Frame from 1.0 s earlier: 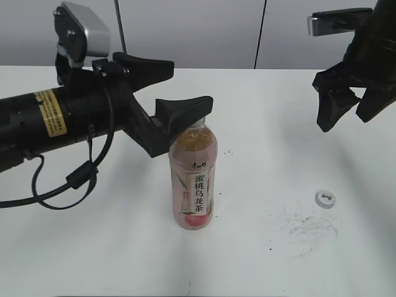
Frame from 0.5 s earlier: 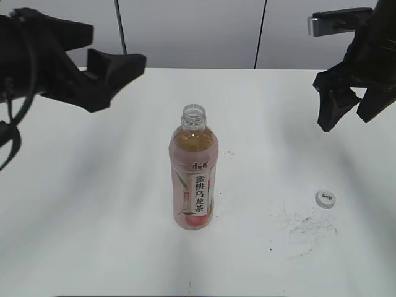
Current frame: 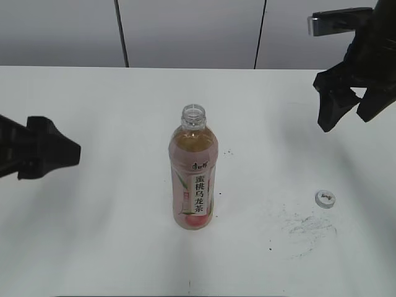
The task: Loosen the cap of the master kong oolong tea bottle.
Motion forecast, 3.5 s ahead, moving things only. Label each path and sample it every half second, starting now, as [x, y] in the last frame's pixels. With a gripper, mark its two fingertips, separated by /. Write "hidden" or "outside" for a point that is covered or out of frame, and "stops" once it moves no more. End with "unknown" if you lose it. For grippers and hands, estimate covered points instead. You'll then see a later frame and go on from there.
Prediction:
robot's left gripper: [31, 144]/[69, 146] outside outside stops
robot's right gripper: [328, 130]/[361, 120] [369, 113]/outside outside/[326, 112] outside stops

